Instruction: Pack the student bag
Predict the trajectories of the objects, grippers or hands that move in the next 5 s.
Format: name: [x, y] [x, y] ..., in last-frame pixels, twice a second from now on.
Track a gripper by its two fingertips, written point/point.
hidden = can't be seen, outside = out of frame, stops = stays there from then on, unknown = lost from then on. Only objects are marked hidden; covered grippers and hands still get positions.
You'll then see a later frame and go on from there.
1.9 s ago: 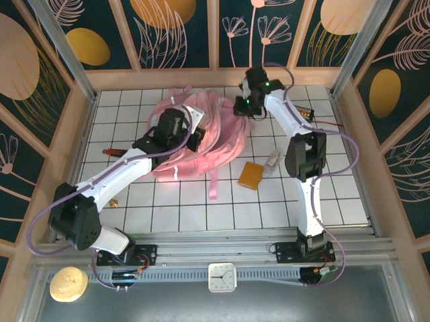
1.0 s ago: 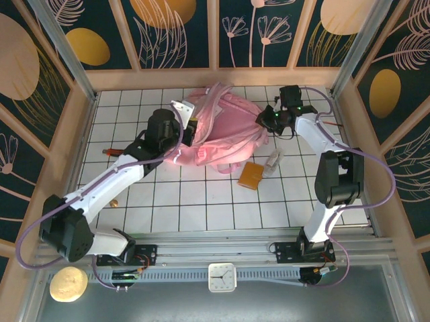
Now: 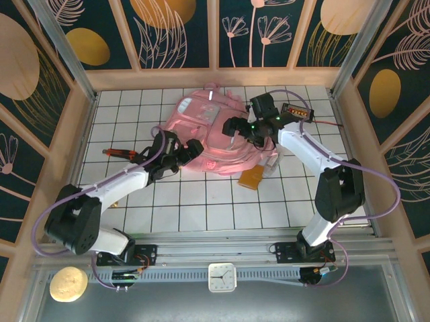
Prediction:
pink backpack: [216, 132] [214, 132] [212, 131] [214, 129] [215, 126] [217, 124] [219, 122] [220, 120] [219, 122] [214, 124] [213, 122]
robot's left gripper: [185, 159]/[200, 148] [196, 161]/[204, 150] [203, 153]/[204, 151] [206, 145]/[206, 144] [207, 137]/[207, 136] [209, 127]/[209, 127] [209, 126]/[209, 125] [209, 121]/[210, 121] [206, 126]/[206, 125] [200, 127]/[200, 126] [202, 122]/[202, 121]
robot's right gripper: [226, 132]/[246, 140] [226, 132]/[246, 139] [223, 144]/[244, 150] [215, 153]/[236, 156] [227, 145]/[242, 151] [221, 144]/[233, 147] [222, 137]/[232, 139] [227, 133]/[229, 133] [238, 137]/[239, 137] [234, 137]/[245, 138] [213, 132]/[223, 132]

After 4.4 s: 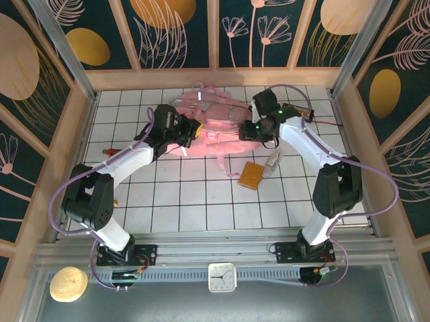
pink backpack: [214, 124] [213, 122] [212, 120] [211, 119] [216, 123] [215, 126] [212, 131] [207, 134] [204, 132] [200, 130] [200, 130]
orange-brown wallet: [251, 176] [251, 176] [251, 176] [251, 176] [251, 176] [251, 176] [251, 176] [250, 177] [246, 179] [243, 182] [241, 185]
robot's left gripper: [201, 127]/[201, 127] [202, 122]/[202, 121] [203, 114]/[203, 113] [205, 109]/[205, 108] [207, 114]/[207, 113] [204, 123]/[204, 122] [198, 131]/[198, 130] [190, 136]/[191, 136] [170, 140]/[184, 125] [193, 150]/[202, 134] [197, 145]/[197, 145]
robot's right gripper: [242, 137]/[251, 137] [212, 132]/[223, 133] [215, 129]/[222, 129] [222, 121]/[222, 121] [228, 128]/[229, 128] [233, 140]/[233, 140] [240, 142]/[240, 142] [241, 150]/[242, 150] [223, 155]/[224, 155] [209, 154]/[209, 154] [211, 157]/[212, 157]

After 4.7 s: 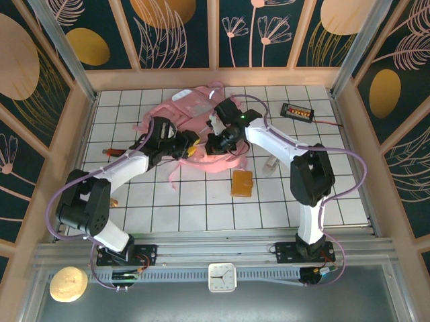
orange-brown wallet: [242, 183] [241, 186] [240, 190] [239, 193] stops
robot's left gripper: [196, 147]/[200, 140] [196, 146]/[196, 145] [191, 147]/[191, 146] [189, 141]/[190, 141] [176, 146]/[190, 133] [190, 158]/[198, 147] [183, 155]/[183, 155] [172, 157]/[183, 144] [186, 154]/[191, 137] [183, 139]/[183, 138] [178, 140]/[178, 139]
robot's right gripper: [207, 154]/[208, 154] [216, 157]/[217, 157] [228, 152]/[229, 152] [227, 146]/[228, 146] [219, 148]/[220, 148] [205, 148]/[205, 148] [217, 149]/[217, 149] [226, 148]/[227, 148] [213, 147]/[213, 147] [218, 156]/[219, 156] [229, 150]/[229, 150]

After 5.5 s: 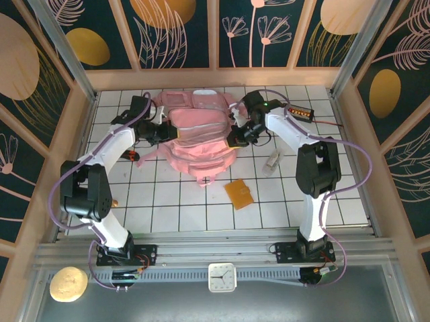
robot's left gripper: [174, 136]/[175, 136] [154, 135]/[172, 125] [184, 153]/[191, 133] [187, 146]/[187, 145] [181, 143]/[181, 142] [176, 140]/[176, 139] [173, 140]/[174, 139] [171, 142]/[172, 142] [173, 143]/[173, 142] [175, 137]/[176, 136] [176, 136]/[176, 136]
robot's right gripper: [229, 147]/[230, 147] [222, 148]/[222, 148] [207, 154]/[208, 154] [199, 160]/[200, 160] [208, 158]/[209, 158] [221, 149]/[221, 149] [232, 135]/[232, 135] [240, 128]/[253, 129] [207, 135]/[221, 129] [203, 145]/[215, 139] [205, 148]/[214, 144]

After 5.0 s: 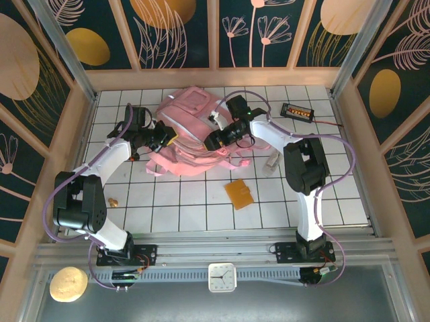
robot's left gripper: [176, 136]/[176, 136] [176, 135]/[176, 135] [176, 135]/[176, 134] [183, 143]/[188, 135] [164, 143]/[177, 128] [171, 143]/[171, 143] [178, 142]/[178, 142] [181, 147]/[182, 145] [164, 153]/[183, 144] [164, 156]/[184, 151] [172, 159]/[191, 157]
robot's right gripper: [205, 148]/[214, 144] [207, 148]/[212, 146] [209, 149]/[209, 149] [211, 151]/[211, 151] [220, 149]/[220, 149] [221, 151]/[221, 151] [211, 159]/[211, 159] [197, 159]/[202, 160] [207, 153]/[220, 158] [210, 150]/[218, 155] [213, 149]/[213, 149]

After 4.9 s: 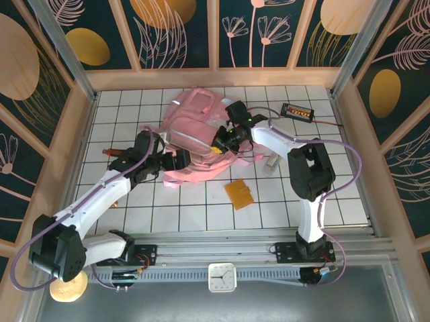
robot's left gripper: [168, 159]/[187, 157] [184, 146]/[200, 144] [195, 159]/[206, 158] [200, 155]/[209, 154] [200, 156]/[203, 156] [199, 156]/[199, 156] [183, 153]/[183, 153] [166, 150]/[166, 150] [164, 146]/[165, 146] [165, 151]/[166, 151] [166, 151]/[166, 151]
robot's right gripper: [213, 149]/[213, 149] [212, 143]/[212, 143] [211, 141]/[212, 141] [211, 140]/[211, 140] [211, 139]/[211, 140] [211, 139]/[212, 139] [220, 138]/[221, 138] [225, 140]/[225, 140] [227, 133]/[235, 135] [214, 143]/[224, 154] [213, 145]/[217, 150]

